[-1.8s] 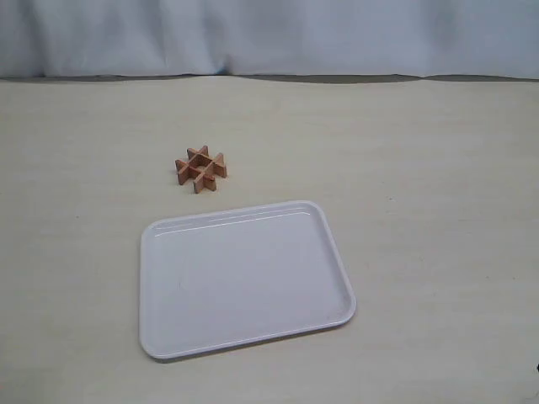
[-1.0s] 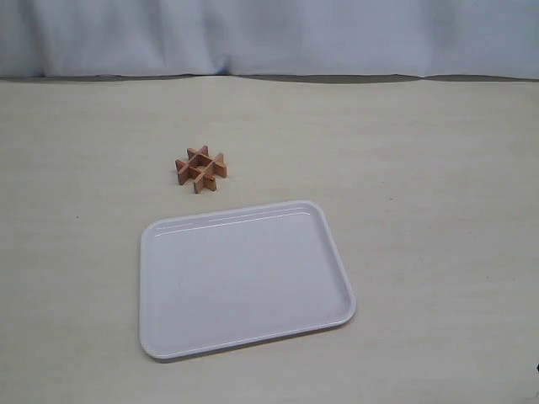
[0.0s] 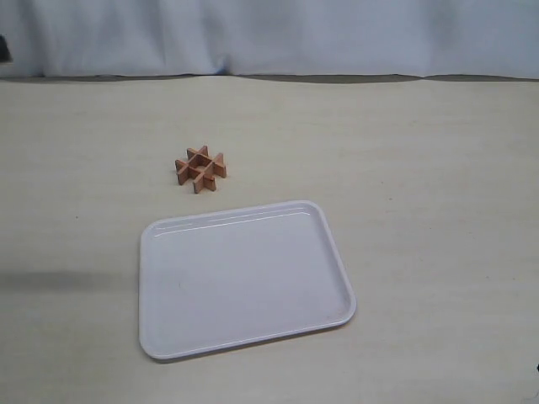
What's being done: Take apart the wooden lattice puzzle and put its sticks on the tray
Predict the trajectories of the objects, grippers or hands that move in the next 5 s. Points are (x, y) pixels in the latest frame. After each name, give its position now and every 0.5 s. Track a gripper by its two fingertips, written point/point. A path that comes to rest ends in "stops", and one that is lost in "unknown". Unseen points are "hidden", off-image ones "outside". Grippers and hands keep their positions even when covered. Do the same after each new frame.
light notched wooden stick: (209, 173) (209, 173) (209, 173) hidden (209, 173) (209, 173) (210, 173) (234, 139) (312, 206) (312, 227) (285, 242)
robot's left gripper: outside (194, 166)/(194, 166) (205, 169)/(221, 177) (181, 179)/(205, 192) (186, 181)/(208, 195) (199, 183)/(202, 185) (197, 183)/(200, 185) (205, 148)/(208, 150) (316, 224)/(319, 228) (297, 239)/(301, 242) (283, 236)/(304, 254)

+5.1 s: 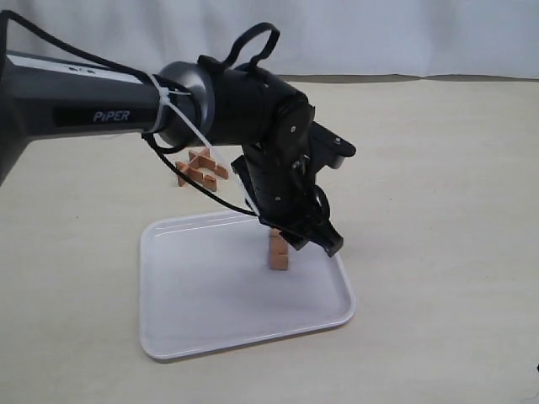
dark notched wooden stick: (194, 167) (194, 167) (194, 167) (194, 167) (194, 167) (194, 167) (198, 165) (195, 155) (205, 131) (329, 197) (325, 232)
robot's left gripper: (280, 225)/(304, 248) (194, 137)/(221, 158) (153, 153)/(181, 169) (165, 170)/(191, 185) (174, 166)/(199, 182) (174, 173)/(198, 188) (183, 183)/(192, 190) (180, 176)/(182, 178) (190, 155)/(193, 157) (307, 221)/(309, 224) (309, 255)/(312, 257)

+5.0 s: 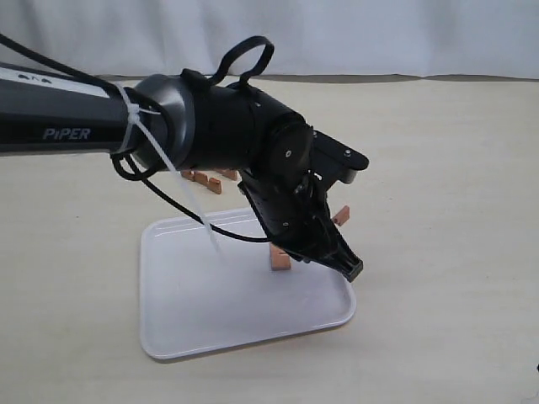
dark notched wooden stick: (325, 232) (308, 232) (309, 232) (306, 235) (302, 238) stops
dark notched wooden stick: (200, 178) (200, 178) (200, 178) (200, 178) (200, 178) (200, 178) (200, 178) (200, 178) (200, 178) (198, 184) (212, 192)
robot's left gripper: (309, 255)/(312, 257) (293, 253)/(296, 255) (292, 249)/(298, 253) (279, 226)/(304, 249) (181, 138)/(212, 144) (181, 174)/(211, 173) (187, 178)/(216, 175) (184, 173)/(213, 169) (184, 176)/(213, 171) (183, 187)/(210, 182) (186, 182)/(203, 180)

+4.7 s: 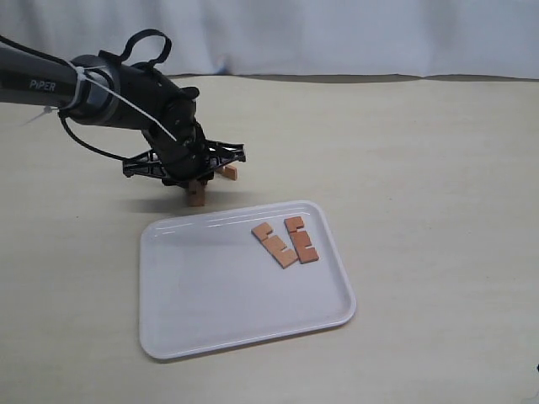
dark notched wooden stick: (197, 187) (223, 195) (248, 203) (247, 237) (248, 248) stops
light notched wooden stick: (216, 167) hidden hidden (216, 167) (216, 167) (216, 167) (216, 167) (216, 167) (214, 167) (209, 162) (203, 178)
robot's left gripper: (188, 184)/(204, 182) (183, 163)/(200, 163) (241, 190)/(258, 198) (243, 227)/(260, 236) (244, 196)/(279, 215) (193, 140)/(233, 139) (198, 160)/(234, 156) (199, 166)/(234, 161) (207, 166)/(223, 164) (210, 147)/(212, 147) (194, 176)/(195, 177)

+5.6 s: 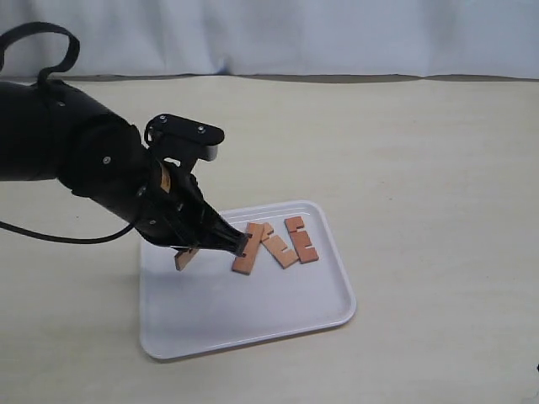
light notched wooden stick: (194, 247) (200, 264) (207, 280) stops
robot's left gripper: (201, 240)/(202, 241) (191, 252)/(227, 267) (162, 215)/(172, 221) (80, 207)/(80, 207) outside outside outside outside outside outside outside

